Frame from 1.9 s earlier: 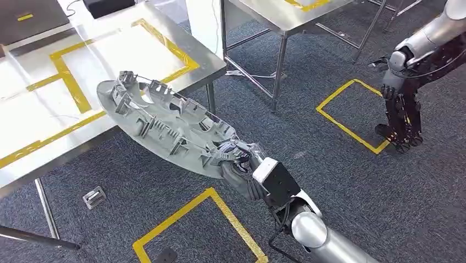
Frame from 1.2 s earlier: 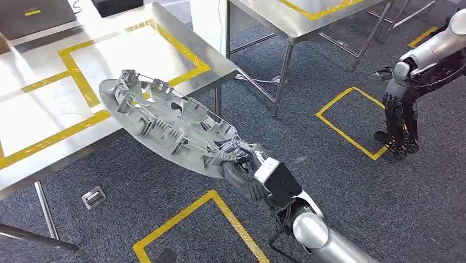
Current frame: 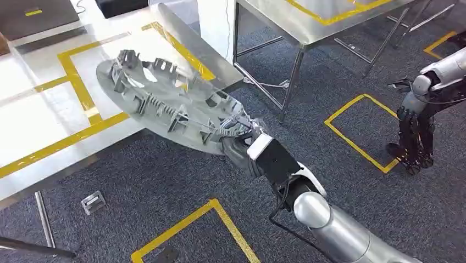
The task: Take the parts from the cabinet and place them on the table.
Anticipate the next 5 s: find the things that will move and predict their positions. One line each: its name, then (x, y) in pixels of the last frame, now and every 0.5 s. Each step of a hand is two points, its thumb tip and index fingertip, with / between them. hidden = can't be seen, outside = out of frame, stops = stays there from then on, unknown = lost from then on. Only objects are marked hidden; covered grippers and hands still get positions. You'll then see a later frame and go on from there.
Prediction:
gray plastic hubcap: (171, 104) (164, 81) (163, 76) (165, 81) (167, 83) (169, 84) stops
right robot hand: (219, 137)/(221, 124) (216, 118)/(218, 103) (213, 111)/(215, 97) (211, 114)/(213, 101) (213, 116)/(215, 103) (213, 116)/(216, 104) stops

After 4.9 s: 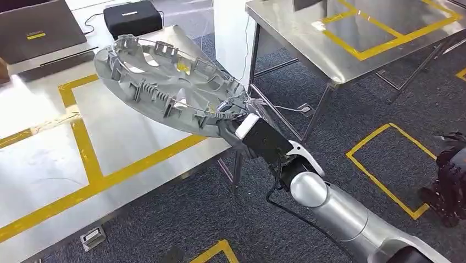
gray plastic hubcap: (171, 86) (170, 88) (168, 90) (169, 91) (171, 91) (172, 91) (176, 92) (180, 93) (227, 94) (221, 110) (207, 123)
right robot hand: (216, 119)/(218, 107) (214, 120)/(217, 107) (213, 120)/(216, 108) (213, 120)/(216, 109) (214, 120)/(216, 109) (214, 120)/(217, 108) (217, 120)/(220, 108) (220, 121)/(223, 107) (245, 113)/(254, 98) (237, 133)/(243, 120) (223, 147)/(229, 135)

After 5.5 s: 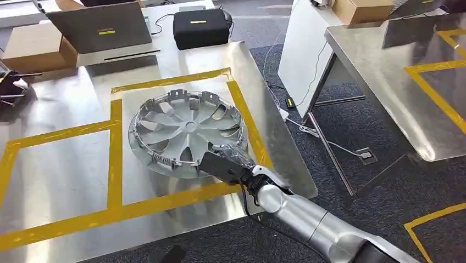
gray plastic hubcap: (189, 134) (189, 138) (189, 142) (189, 142) (189, 142) (192, 141) (190, 139) (192, 130) (201, 116) (203, 103) (213, 88)
right robot hand: (208, 158)/(212, 146) (207, 157)/(210, 136) (207, 155)/(208, 126) (213, 116)/(213, 81) (245, 95)/(244, 62) (255, 96)/(253, 59) (261, 96)/(257, 58) (262, 98)/(258, 60) (265, 100)/(260, 62) stops

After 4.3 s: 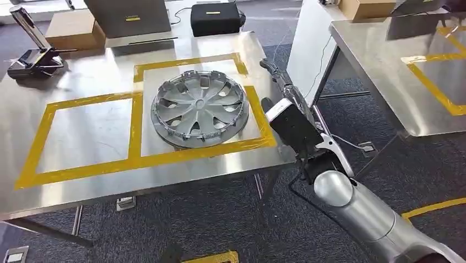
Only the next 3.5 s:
gray plastic hubcap: (199, 109) (209, 94) (219, 79) (225, 64) (227, 51) (231, 42) (230, 34) (230, 29)
right robot hand: (265, 100)/(261, 62) (266, 100)/(262, 63) (267, 101)/(263, 64) (270, 101)/(266, 64) (271, 101)/(267, 65) (269, 102)/(267, 67) (270, 101)/(272, 71) (271, 101)/(275, 74)

